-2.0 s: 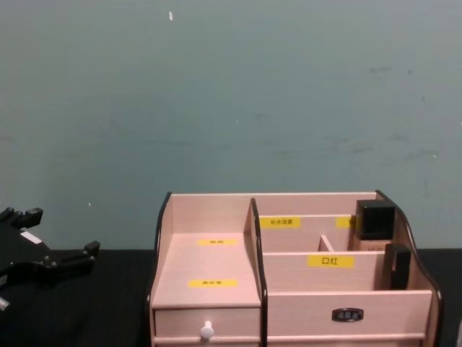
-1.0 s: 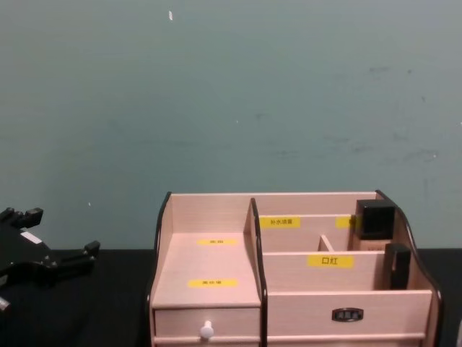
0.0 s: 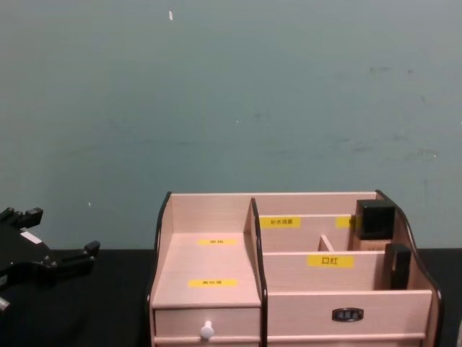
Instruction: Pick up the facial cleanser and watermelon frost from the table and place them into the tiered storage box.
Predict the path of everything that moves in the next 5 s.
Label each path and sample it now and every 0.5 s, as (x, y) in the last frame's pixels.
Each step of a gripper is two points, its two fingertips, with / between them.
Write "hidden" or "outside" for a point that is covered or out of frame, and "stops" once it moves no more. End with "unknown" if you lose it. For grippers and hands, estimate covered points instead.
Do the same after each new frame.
white spray bottle: (461, 336) (461, 336) (461, 335) (461, 333) (444, 290) (421, 238) (399, 185) (371, 174) (340, 175) (310, 175) (307, 185)
right gripper: outside outside outside (455, 340)/(461, 317) (431, 293)/(442, 272) (402, 234)/(417, 216) (372, 176)/(393, 161) (342, 165)/(363, 150) (312, 166)/(332, 151) (282, 166)/(301, 152) (279, 176)/(298, 162)

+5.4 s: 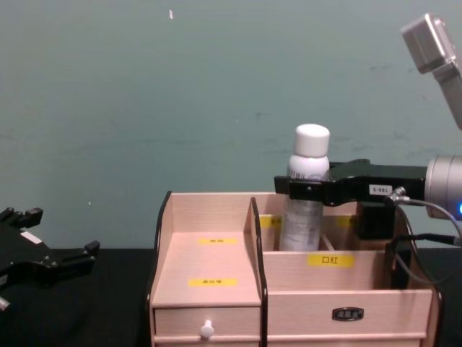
white spray bottle: (305, 194) (307, 200) (308, 206) (306, 211) (303, 215) (301, 219) stops
right gripper: (277, 184)/(295, 171) (278, 190)/(301, 175) (279, 195)/(308, 179) (281, 193)/(314, 177) (285, 190)/(319, 174) (296, 187)/(332, 170) (340, 211)/(371, 185) (380, 262)/(403, 223) (399, 316)/(415, 274) (411, 328)/(423, 301) (423, 340)/(432, 328)

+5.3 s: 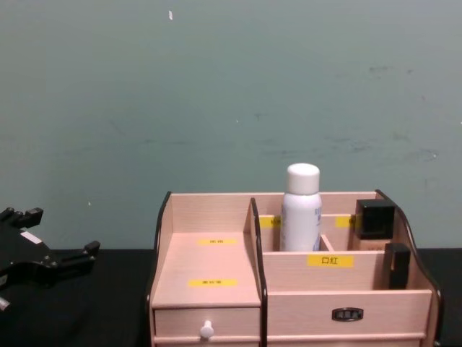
right gripper: (430, 346)/(437, 344) outside outside outside outside outside outside outside outside (389, 346)/(382, 346) (379, 346)/(373, 343)

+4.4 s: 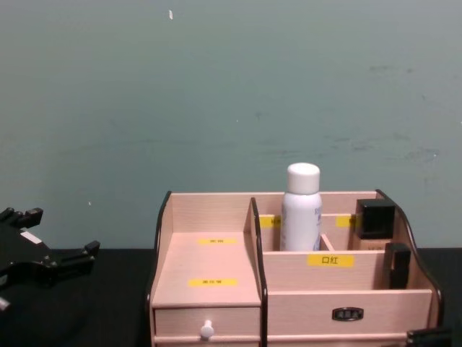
frosted jar with blue lid: hidden (401, 346) (381, 345) (362, 344) (333, 326) (296, 292) (265, 262) (246, 246) (226, 230) (219, 235) (215, 244)
right gripper: (390, 346)/(383, 346) (383, 346)/(378, 346) (361, 346)/(356, 329) (339, 346)/(335, 311) (309, 330)/(306, 282) (271, 294)/(273, 247) (237, 259)/(249, 220) (216, 240)/(235, 208) (195, 222)/(221, 196) (188, 226)/(215, 202) (184, 236)/(212, 212)

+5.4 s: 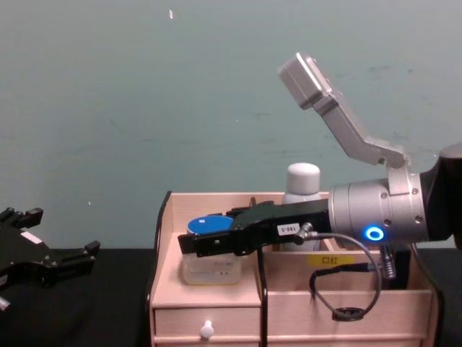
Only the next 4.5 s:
right gripper: (181, 244)/(209, 220) (180, 247)/(212, 220) (178, 250)/(215, 219) (178, 248)/(214, 219) (183, 229)/(217, 201) (200, 211)/(235, 183) (255, 209)/(293, 182) (346, 227)/(392, 204) (426, 219)/(442, 199) outside

